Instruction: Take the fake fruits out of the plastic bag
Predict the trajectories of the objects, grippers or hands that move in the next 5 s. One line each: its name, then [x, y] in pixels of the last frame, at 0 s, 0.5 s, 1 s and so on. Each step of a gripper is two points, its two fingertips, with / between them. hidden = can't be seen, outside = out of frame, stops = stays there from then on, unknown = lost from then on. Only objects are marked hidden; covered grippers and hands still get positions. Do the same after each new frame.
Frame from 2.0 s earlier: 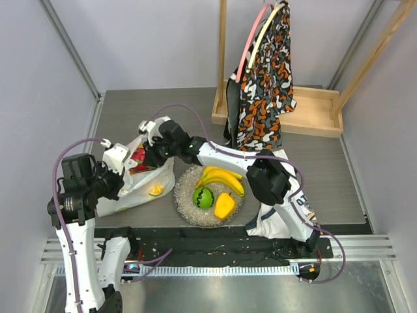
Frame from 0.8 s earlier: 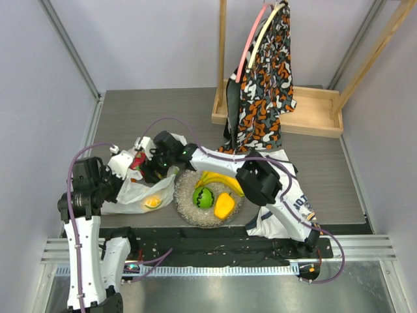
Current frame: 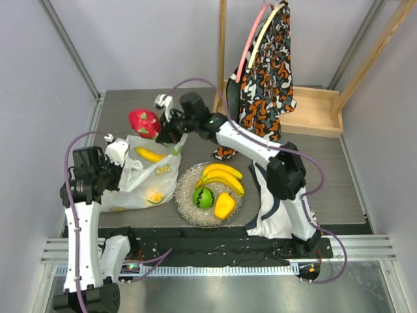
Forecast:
white plastic bag with lemon print: [143, 175] [142, 175] [143, 170] [138, 160] [136, 158] [137, 160] [137, 161] [138, 162] [138, 164] stops
red dragon fruit: [145, 124] [136, 133] [117, 138] [170, 168] [188, 189] [186, 184] stops
yellow banana bunch: [222, 179] [222, 179] [222, 179] [222, 179] [225, 179] [225, 178] [228, 179] [234, 185] stops
small green watermelon: [203, 198] [203, 198] [203, 198] [203, 197] [203, 195] [210, 189] [216, 187] [228, 197] [232, 199] stops
yellow bell pepper: [224, 205] [224, 205] [224, 205] [224, 205] [224, 205] [224, 206] [219, 211] [215, 219] [210, 217] stops
robot's left gripper: [118, 177]/[120, 178] [119, 160]/[120, 160] [116, 144]/[116, 144] [86, 113]/[87, 112] [84, 117]/[85, 117] [93, 122]/[93, 122] [97, 123]/[98, 123] [103, 124]/[104, 124] [109, 135]/[109, 135] [117, 153]/[117, 153] [114, 175]/[114, 175]
robot's right gripper: [156, 142]/[156, 142] [173, 157]/[173, 157] [130, 160]/[130, 160] [190, 166]/[190, 166] [199, 174]/[198, 174] [194, 168]/[194, 168] [196, 167]/[195, 166] [207, 175]/[192, 162] [209, 171]/[199, 152] [180, 123]/[182, 104] [159, 187]/[156, 176]

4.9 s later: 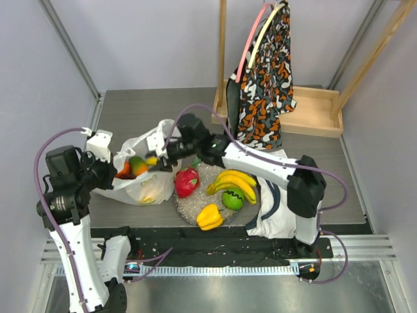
white plastic bag with lemon print: [139, 168] [136, 156] [140, 127] [144, 137] [151, 147] [152, 148] [154, 149] [152, 151] [152, 152] [150, 149] [151, 153]
red dragon fruit: [187, 181] [187, 181] [189, 181] [193, 181] [197, 181] stops
yellow lemon: hidden hidden hidden hidden [158, 143] hidden [156, 149] [154, 149] [154, 148] [151, 149] [149, 150]
robot's left gripper: [116, 170]/[116, 170] [104, 133]/[104, 133] [94, 62]/[94, 63] [119, 146]/[120, 146] [118, 173]/[119, 173] [120, 174]/[120, 174] [124, 181]/[124, 181] [125, 183]/[126, 184] stops
robot's right gripper: [149, 169]/[146, 156] [151, 155]/[152, 145] [177, 85]/[177, 85] [173, 188]/[173, 178] [159, 151]/[160, 143] [154, 158]/[159, 151] [150, 153]/[166, 147] [153, 150]/[155, 150] [156, 147]/[159, 146] [144, 149]/[161, 145] [145, 151]/[156, 147]

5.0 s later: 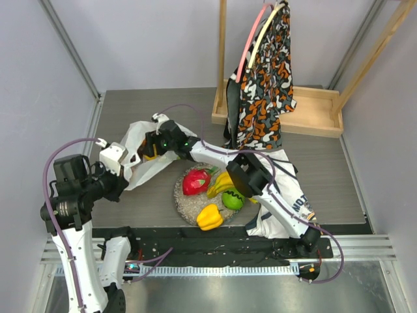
white plastic bag with lemon print: [151, 153] [154, 157] [154, 151] [153, 150] [152, 149] [152, 149] [152, 150] [151, 153] [148, 161] [144, 171] [145, 172]
yellow lemon: [149, 150] [167, 141] [205, 133] [226, 156] [226, 164] [224, 170] [223, 175] stops
dark red grape bunch: hidden hidden hidden [146, 155] [146, 155] [146, 155] [146, 155] [144, 157] [141, 161] [137, 167] [138, 170]
yellow banana bunch: [234, 185] [234, 185] [234, 185] [234, 185] [235, 186] [237, 193] stops
small green watermelon: [233, 199] [233, 199] [233, 199] [233, 199] [233, 199] [229, 206] stops
robot's left gripper: [128, 182]/[128, 182] [127, 169]/[127, 169] [118, 158]/[118, 158] [116, 148]/[116, 148] [116, 148]/[116, 148] [116, 148]/[117, 148] [118, 149]/[118, 149] [120, 155]/[121, 155] [102, 164]/[102, 164] [112, 175]/[112, 175] [112, 178]/[113, 178]
robot's right gripper: [145, 151]/[156, 147] [147, 146]/[151, 140] [193, 142]/[194, 128] [226, 168]/[226, 156] [225, 171]/[224, 158] [223, 179]/[220, 167] [218, 168]/[214, 148] [173, 150]/[173, 132] [152, 188]/[151, 178] [145, 168]/[148, 154] [151, 180]/[153, 165]

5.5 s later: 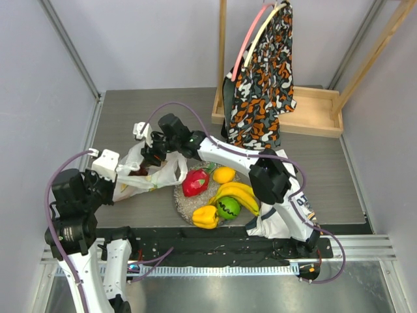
white plastic bag with lemon print: [147, 171] [147, 170] [147, 170] [147, 171] [145, 174] [145, 175] [146, 177] [145, 180] [146, 180] [149, 185] [147, 185]
dark red grape bunch: [139, 171] [138, 171] [137, 171] [137, 174] [136, 180] [137, 181] [145, 180] hidden hidden [153, 185] [151, 184]
green and orange mango: [152, 160] [151, 160] [151, 160] hidden hidden hidden hidden [157, 164] [159, 166] [160, 168] hidden
robot's left gripper: [114, 180]/[114, 180] [112, 174]/[113, 174] [111, 174]/[112, 174] [112, 172]/[112, 172] [115, 187]/[115, 187] [115, 187]/[116, 187] [116, 184]/[116, 184] [104, 161]/[104, 161] [106, 162]/[106, 162] [112, 170]/[112, 170] [115, 174]/[115, 174]
robot's right gripper: [143, 163]/[145, 152] [147, 166]/[150, 152] [154, 159]/[158, 148] [148, 166]/[149, 160] [139, 178]/[144, 157] [145, 178]/[149, 157] [149, 172]/[151, 161] [159, 164]/[159, 158] [157, 172]/[158, 167] [167, 192]/[167, 176] [155, 179]/[156, 160]

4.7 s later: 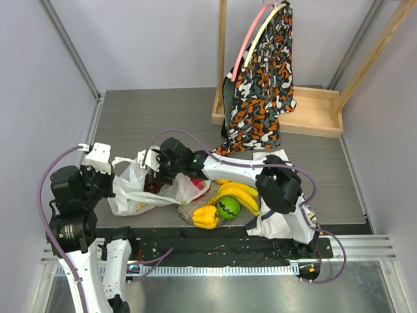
white plastic bag with lemon print: [150, 187] [145, 184] [147, 184] [149, 184] [148, 185] [147, 185] [147, 182] [147, 179] [148, 178] [149, 177] [151, 178]
dark red grape bunch: [153, 185] [149, 183] [148, 181] [148, 180] [147, 181] [147, 181] [151, 174] [161, 166] [190, 172] [209, 184] [215, 187]
robot's left gripper: [113, 172]/[114, 172] [116, 175]/[117, 175] [117, 174]/[117, 174] [115, 171]/[116, 171] [116, 176]/[116, 176] [116, 176]/[116, 176] [115, 171]/[116, 171] [115, 160]/[115, 160] [116, 157]/[117, 157] [116, 157]/[117, 157] [118, 165]/[118, 166]
robot's right gripper: [158, 180]/[159, 164] [153, 175]/[154, 156] [154, 164]/[154, 161] [155, 169]/[155, 165] [152, 189]/[157, 172] [141, 180]/[149, 164] [148, 171]/[148, 171] [151, 148]/[151, 148] [195, 151]/[195, 150] [214, 180]/[215, 172] [190, 160]/[195, 136]

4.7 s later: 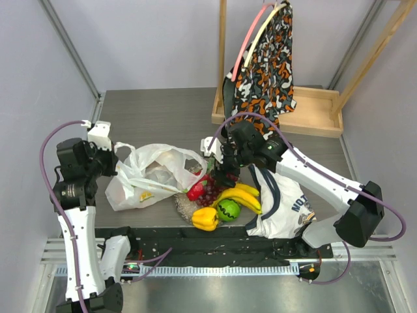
white plastic bag with lemon print: [150, 177] [152, 178] [154, 178] [154, 177] [153, 156] [150, 133] [150, 152] [151, 163] [153, 162] [156, 160] [154, 159]
robot's left gripper: [116, 157]/[117, 157] [118, 171]/[118, 171] [116, 178]/[116, 178] [116, 177]/[117, 177] [116, 155]/[116, 155] [99, 73]/[99, 73] [122, 178]/[122, 178] [120, 177]/[120, 177] [119, 172]/[119, 172] stops
robot's right gripper: [215, 184]/[216, 164] [167, 155]/[172, 133] [171, 162]/[179, 142] [177, 148]/[185, 127] [192, 141]/[192, 141] [180, 84]/[180, 84] [193, 163]/[199, 150] [161, 163]/[161, 161] [172, 150]/[180, 127] [182, 132]/[185, 122] [153, 173]/[153, 173]

